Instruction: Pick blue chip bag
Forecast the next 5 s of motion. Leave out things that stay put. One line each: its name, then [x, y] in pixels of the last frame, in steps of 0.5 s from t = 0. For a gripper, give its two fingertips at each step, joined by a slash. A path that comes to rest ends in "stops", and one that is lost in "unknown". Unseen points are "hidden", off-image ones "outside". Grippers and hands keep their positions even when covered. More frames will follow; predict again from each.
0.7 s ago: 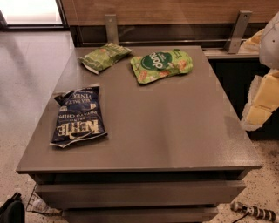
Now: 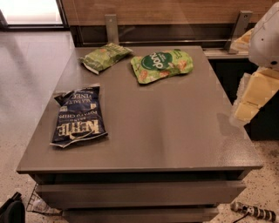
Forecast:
blue chip bag: [79, 116] [79, 116] [79, 116] [79, 116] [79, 116] [79, 116] [72, 119] [65, 122] [64, 120] stops
robot gripper with yellow fingers: [236, 123]/[232, 45] [196, 112]/[196, 43] [150, 105]/[153, 41] [110, 104]/[117, 44] [88, 113]/[98, 54] [84, 123]/[93, 68] [74, 134]/[82, 85] [65, 140]/[73, 99] [64, 136]/[70, 112] [63, 135]/[68, 122] [63, 135]/[67, 124]

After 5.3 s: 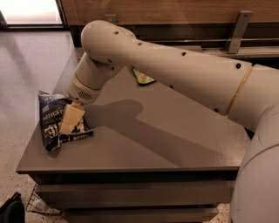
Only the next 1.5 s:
blue chip bag: [63, 120] [63, 120] [64, 116] [65, 113]
robot gripper with yellow fingers: [63, 135]/[67, 125] [63, 135]/[67, 125] [65, 132]/[68, 122] [66, 129]/[70, 120]

